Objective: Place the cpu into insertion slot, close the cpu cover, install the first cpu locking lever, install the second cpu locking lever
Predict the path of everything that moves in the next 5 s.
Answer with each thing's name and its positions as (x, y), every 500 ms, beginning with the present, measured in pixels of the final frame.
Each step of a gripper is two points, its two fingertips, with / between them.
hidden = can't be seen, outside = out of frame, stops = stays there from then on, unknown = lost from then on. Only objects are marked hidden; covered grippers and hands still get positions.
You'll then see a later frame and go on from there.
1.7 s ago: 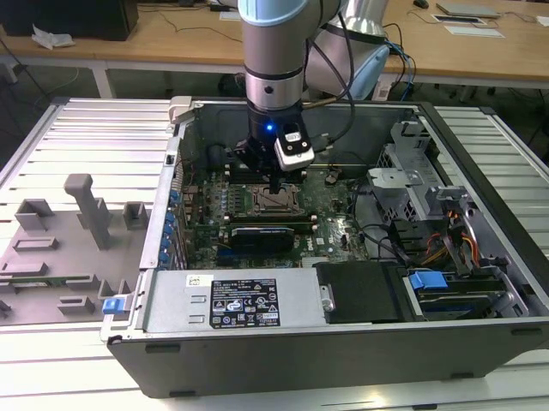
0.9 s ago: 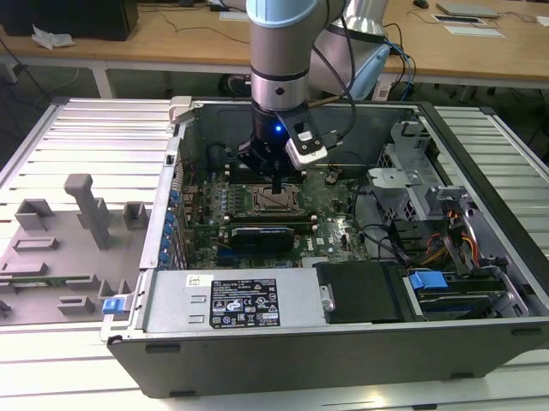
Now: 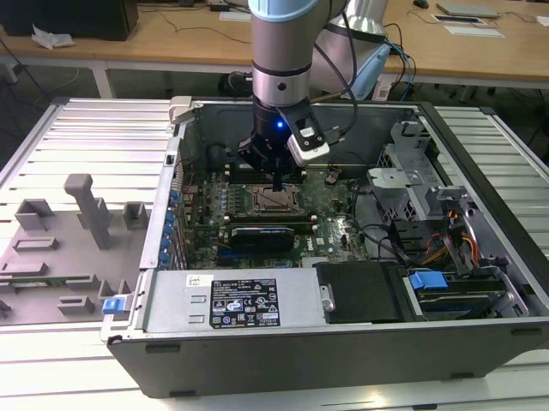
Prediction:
gripper: (278, 188)/(277, 188) (278, 188)/(278, 188) (278, 188)/(278, 188) (278, 187)/(278, 187) (278, 187)/(278, 187) (278, 190)/(278, 190) (278, 189)/(278, 189) (279, 190)/(278, 190) (280, 196)/(279, 196) (279, 200)/(279, 200) (274, 200)/(274, 200)

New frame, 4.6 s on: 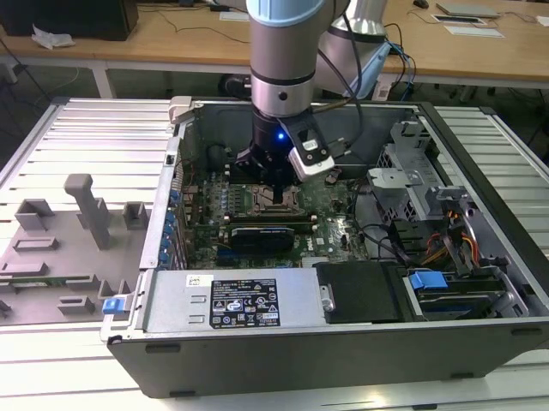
metal cpu locking lever: (285, 204) (283, 205) (280, 207) stops
gripper: (279, 200)/(279, 200) (273, 200)/(273, 200) (269, 202)/(268, 202) (266, 208)/(266, 208) (264, 210)/(264, 210) (260, 208)/(259, 208) (257, 209)/(257, 209) (256, 208)/(255, 208) (254, 208)/(253, 208) (254, 208)/(253, 208) (254, 199)/(254, 199)

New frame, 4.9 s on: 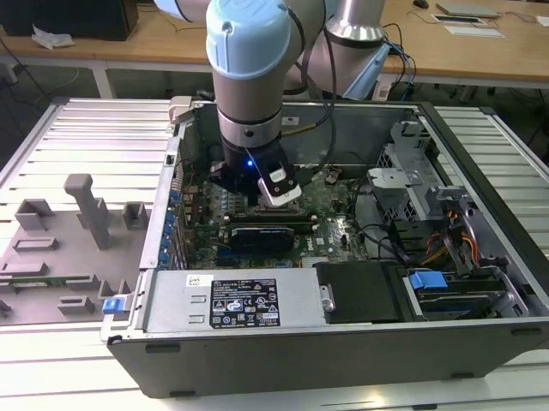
gripper: (254, 201)/(253, 201) (254, 192)/(254, 192) (254, 188)/(254, 188) (257, 189)/(257, 189) (265, 191)/(264, 191) (269, 196)/(269, 196) (268, 201)/(268, 201) (265, 204)/(265, 204) (259, 208)/(259, 208) (256, 211)/(255, 211) (254, 212)/(254, 212)

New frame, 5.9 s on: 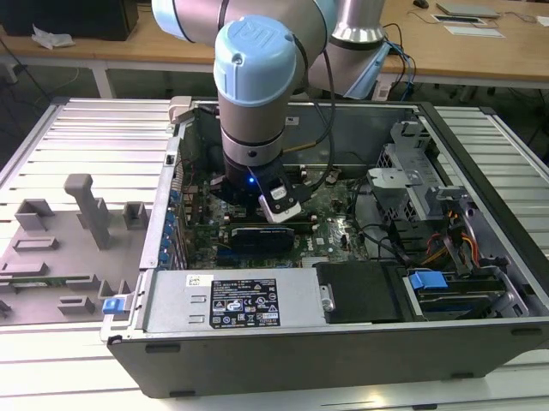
gripper: (252, 212)/(252, 212) (251, 213)/(251, 213) (251, 213)/(250, 213) (251, 210)/(250, 210) (251, 208)/(250, 208) (250, 208)/(249, 208) (249, 208)/(249, 208) (249, 211)/(249, 211) (249, 203)/(249, 203) (250, 198)/(250, 198) (262, 198)/(262, 198)

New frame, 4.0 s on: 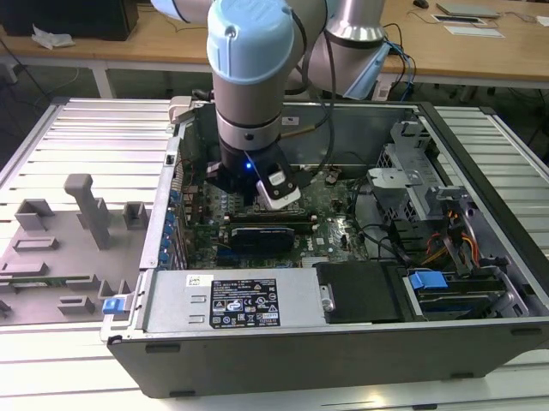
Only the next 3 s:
gripper: (249, 203)/(249, 203) (250, 198)/(250, 198) (262, 198)/(262, 198) (275, 199)/(275, 199) (277, 198)/(277, 198) (277, 194)/(276, 194) (277, 189)/(277, 189)

